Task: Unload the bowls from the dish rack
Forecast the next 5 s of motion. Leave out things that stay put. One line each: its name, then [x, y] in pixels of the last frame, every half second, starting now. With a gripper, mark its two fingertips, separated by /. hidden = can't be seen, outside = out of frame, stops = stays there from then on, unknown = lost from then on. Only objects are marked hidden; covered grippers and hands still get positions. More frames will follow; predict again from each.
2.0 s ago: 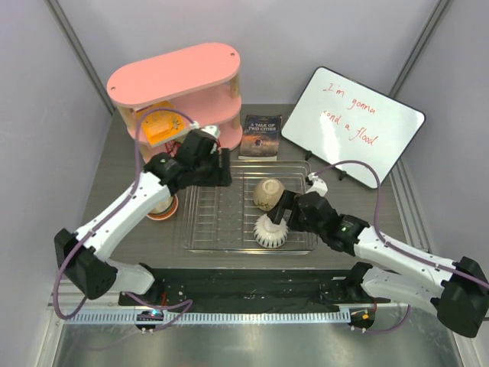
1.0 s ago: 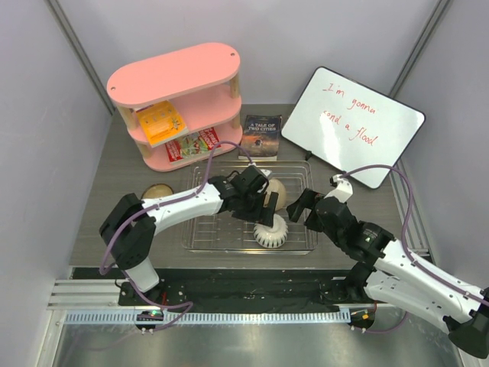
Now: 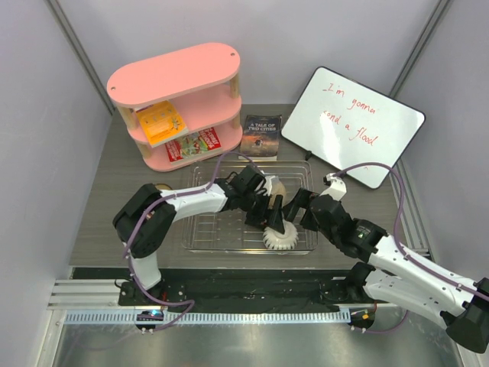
white bowl with dark stripes: [280, 235] [294, 232] [300, 237] stops
beige bowl with leaf pattern: [270, 194] [276, 198] stops
wire dish rack: [250, 207] [259, 210] stops
robot's left gripper: [267, 231]/[283, 232] [273, 228]/[275, 228] [269, 228]/[281, 229] [269, 228]/[281, 229] [267, 227]/[282, 229] [267, 227]/[282, 229] [266, 226]/[282, 228] [260, 218]/[277, 221] [259, 215]/[276, 218] [269, 222]/[287, 224] [270, 232]/[289, 232]
robot's right gripper: [285, 208]/[309, 215] [286, 210]/[310, 217] [288, 212]/[313, 219] [288, 212]/[313, 219] [288, 213]/[313, 220] [288, 213]/[312, 220] [286, 212]/[311, 220] [285, 212]/[310, 219] [286, 209]/[311, 216] [287, 214]/[313, 220] [286, 219]/[311, 225]

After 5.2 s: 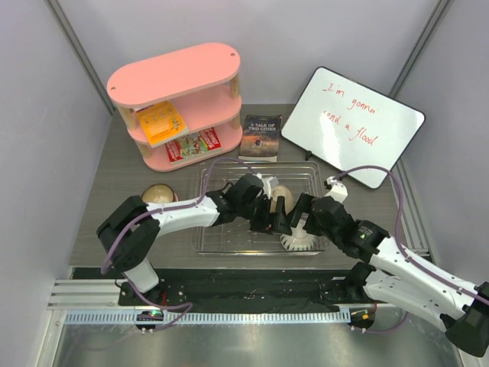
white bowl with dark stripes: [298, 236] [300, 233] [300, 233] [301, 233] [303, 232] [307, 234] [308, 237] [309, 237] [309, 236] [308, 235] [303, 231]
beige bowl with leaf pattern: [278, 200] [279, 199] [279, 199] [280, 198] [281, 198] [284, 200] [286, 201] stops
robot's left gripper: [275, 233]/[292, 233] [278, 240]/[293, 239] [279, 238]/[294, 237] [282, 239]/[296, 235] [288, 238]/[302, 234] [291, 240]/[301, 238] [289, 240]/[302, 238] [299, 238]/[309, 233] [309, 236]/[312, 233] [308, 235]/[311, 233] [312, 235]/[313, 234]
robot's right gripper: [287, 217]/[312, 223] [287, 212]/[311, 219] [285, 210]/[308, 219] [286, 208]/[308, 218] [288, 205]/[308, 216] [288, 207]/[308, 218] [290, 210]/[312, 220] [293, 207]/[313, 219] [291, 203]/[311, 214] [293, 205]/[315, 216] [297, 204]/[320, 215]

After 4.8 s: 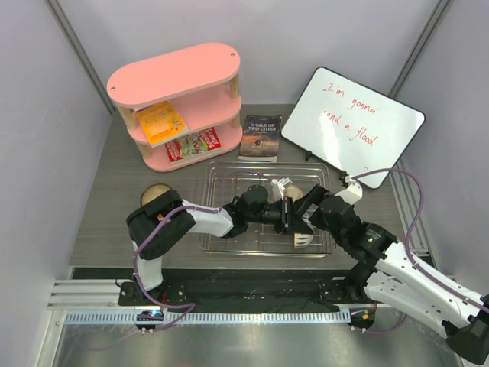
white bowl with dark stripes: [303, 232] [302, 229] [277, 214] [228, 195] [220, 197] [201, 196] [158, 200] [157, 198] [157, 199] [159, 202] [155, 201]
robot's left gripper: [311, 233]/[312, 233] [311, 234]/[313, 233] [292, 221]/[294, 222] [240, 202]/[243, 204] [231, 209]/[234, 211] [219, 196]/[221, 198] [169, 198]/[173, 199] [165, 201]/[168, 201] [164, 201]/[173, 202] [159, 199]/[175, 200] [167, 202]/[169, 202]
robot's right gripper: [295, 203]/[317, 215] [300, 198]/[324, 208] [305, 195]/[331, 205] [300, 199]/[326, 208] [297, 204]/[322, 213] [296, 207]/[321, 215] [293, 208]/[318, 215] stops

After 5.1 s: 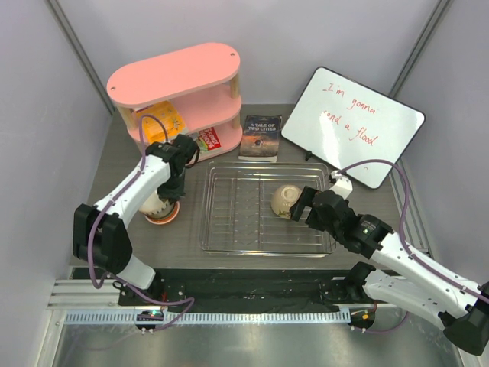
robot's left gripper: [167, 202]/[169, 202] [162, 202]/[174, 204] [163, 194]/[176, 195] [193, 192]/[208, 193] [209, 218]/[213, 224] [212, 217]/[212, 225] [212, 221]/[212, 223] [212, 222]/[212, 222] [213, 216]/[209, 227] [213, 213]/[206, 226] [215, 207]/[209, 219]

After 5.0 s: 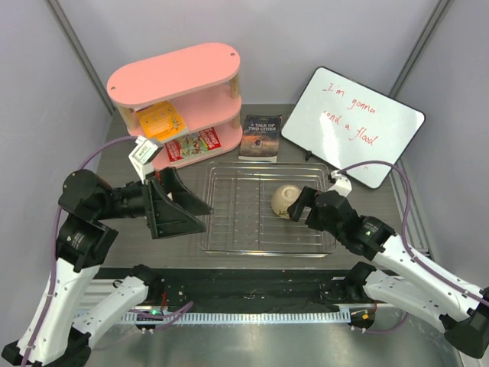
beige bowl with leaf pattern: [287, 201] [287, 201] [287, 201] [287, 201] [287, 201] [287, 201] [288, 201] [289, 200] [292, 204] [295, 207] [300, 209]
robot's left gripper: [214, 209]/[207, 221] [222, 198]/[234, 197] [247, 183]/[268, 182] [262, 184]/[285, 188] [268, 193]/[290, 199] [272, 189]/[294, 194] [271, 191]/[292, 194] [273, 189]/[293, 193] [279, 197]/[299, 200] [279, 200]/[301, 203] [285, 204]/[306, 204]
robot's right gripper: [289, 209]/[314, 216] [295, 202]/[320, 209] [295, 209]/[322, 215] [298, 212]/[324, 218] [297, 214]/[323, 220] stops

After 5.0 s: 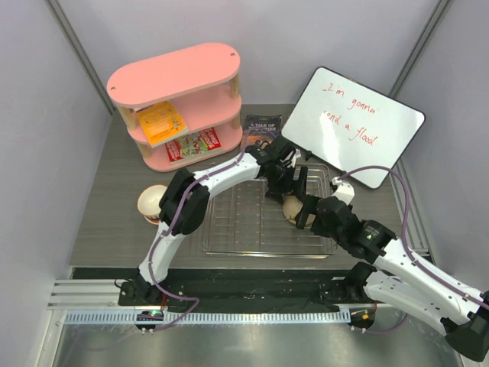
beige bowl with leaf pattern: [300, 209] [306, 212] [310, 213] [311, 213] [312, 215] [316, 218] [312, 217] [305, 214] [292, 206] [279, 198] [277, 196]
robot's left gripper: [285, 204]/[306, 204] [291, 210]/[311, 207] [297, 211]/[314, 208] [297, 212]/[313, 209] [300, 212]/[313, 210] [304, 212]/[314, 210] [302, 210]/[312, 208] [291, 209]/[305, 205] [278, 199]/[295, 198] [268, 191]/[287, 194] [268, 188]/[286, 198]
robot's right gripper: [297, 217]/[323, 223] [297, 217]/[323, 223] [297, 217]/[323, 223] [297, 217]/[323, 223] [297, 217]/[323, 223] [298, 217]/[323, 224] [298, 217]/[324, 223] [299, 216]/[325, 223] [302, 217]/[328, 223] [303, 216]/[329, 223] [309, 209]/[335, 218]

